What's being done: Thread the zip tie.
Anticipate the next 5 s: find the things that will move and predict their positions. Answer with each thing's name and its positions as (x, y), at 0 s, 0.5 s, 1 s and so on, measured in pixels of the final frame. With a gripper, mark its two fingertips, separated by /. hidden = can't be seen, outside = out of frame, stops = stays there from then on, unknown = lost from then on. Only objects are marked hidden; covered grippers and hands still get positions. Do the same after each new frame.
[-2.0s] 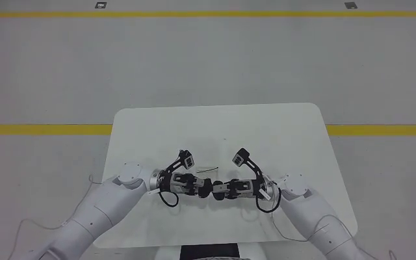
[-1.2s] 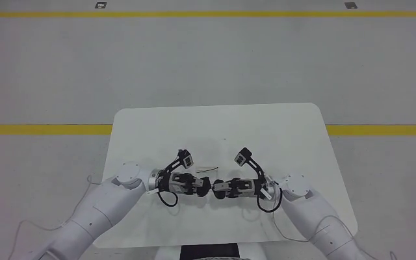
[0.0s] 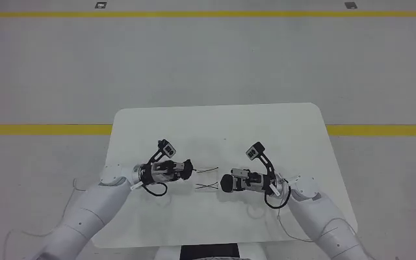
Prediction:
black zip tie: (186, 170) (179, 162) (177, 153) (174, 146) stops
robot's left gripper: (200, 168)/(200, 168) (193, 162)/(192, 162) (188, 148)/(188, 148) (186, 144)/(186, 144) stops
robot's right gripper: (241, 170)/(229, 184) (241, 170)/(229, 184) (241, 170)/(229, 184) (232, 170)/(226, 184) (218, 166)/(229, 187) (210, 166)/(227, 182) (205, 165)/(224, 179) (200, 168)/(221, 181) (199, 165)/(221, 180) (202, 163)/(224, 178) (201, 167)/(224, 179)

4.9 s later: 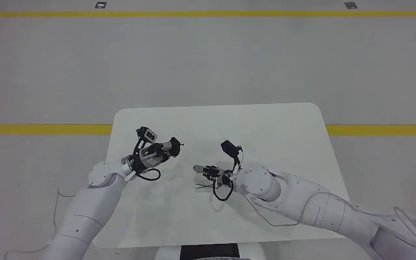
black zip tie: (207, 170) (209, 171) (210, 172) (212, 169) (213, 166) (214, 164) (214, 163) (214, 161) (212, 161) stops
black zip tie: (207, 186) (207, 186) (208, 187) (210, 184) (213, 181) (214, 179) (215, 178) stops
black zip tie: (207, 186) (207, 186) (208, 186) (210, 184) (213, 181) (214, 180) (215, 179) stops
clear plastic box: (207, 179) (208, 180) (209, 180) (210, 178) (212, 176) (213, 174) (213, 172) stops
robot's right gripper: (201, 167)/(224, 179) (198, 170)/(220, 180) (199, 172)/(223, 181) (200, 167)/(224, 175) (200, 164)/(225, 171) (199, 166)/(225, 172) (199, 163)/(223, 170) (197, 158)/(222, 166) (192, 160)/(218, 167) (187, 166)/(213, 171) (189, 172)/(216, 174)

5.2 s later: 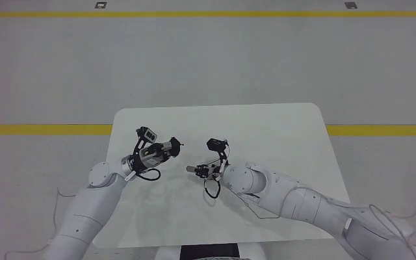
robot's right gripper: (193, 169)/(220, 172) (199, 165)/(226, 168) (202, 166)/(228, 168) (202, 161)/(228, 164) (197, 162)/(222, 170) (202, 160)/(224, 169) (205, 158)/(223, 168) (207, 157)/(222, 166) (207, 158)/(220, 166) (207, 158)/(220, 165) (210, 158)/(223, 166)

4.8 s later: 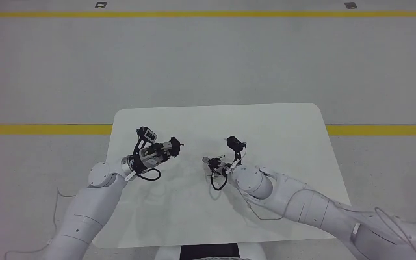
robot's right gripper: (210, 158)/(222, 166) (210, 157)/(222, 165) (210, 157)/(221, 165) (212, 157)/(218, 162) (215, 159)/(216, 160) (216, 159)/(216, 159) (216, 159)/(216, 159) (207, 159)/(221, 168) (201, 159)/(224, 171) (203, 155)/(225, 168) (206, 153)/(223, 165)

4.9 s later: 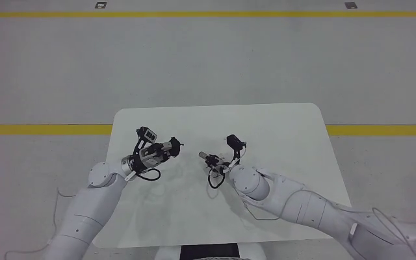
black zip tie: (174, 146) (174, 146) (174, 146) (174, 146) (174, 146) (174, 146) (174, 146) (174, 147) (176, 149) (177, 152) (180, 154)
black zip tie: (214, 162) (212, 161) (210, 159) (209, 159) (209, 159) (208, 158) (206, 156) (205, 154) (209, 150) stops
robot's left gripper: (186, 144)/(186, 144) (186, 144)/(186, 144) (186, 144)/(186, 144) (186, 144)/(186, 144) (186, 144)/(186, 144) (186, 144)/(186, 144) (186, 144)/(186, 144) (186, 144)/(186, 144) (187, 149)/(187, 149) (187, 150)/(187, 149) (194, 155)/(194, 155)
robot's right gripper: (206, 153)/(224, 165) (208, 154)/(221, 163) (211, 156)/(217, 161) (214, 158)/(215, 159) (214, 158)/(215, 159) (214, 158)/(214, 158) (211, 155)/(211, 156) (211, 155)/(211, 155) (219, 144)/(219, 144) (218, 145)/(219, 145) (212, 150)/(212, 150)

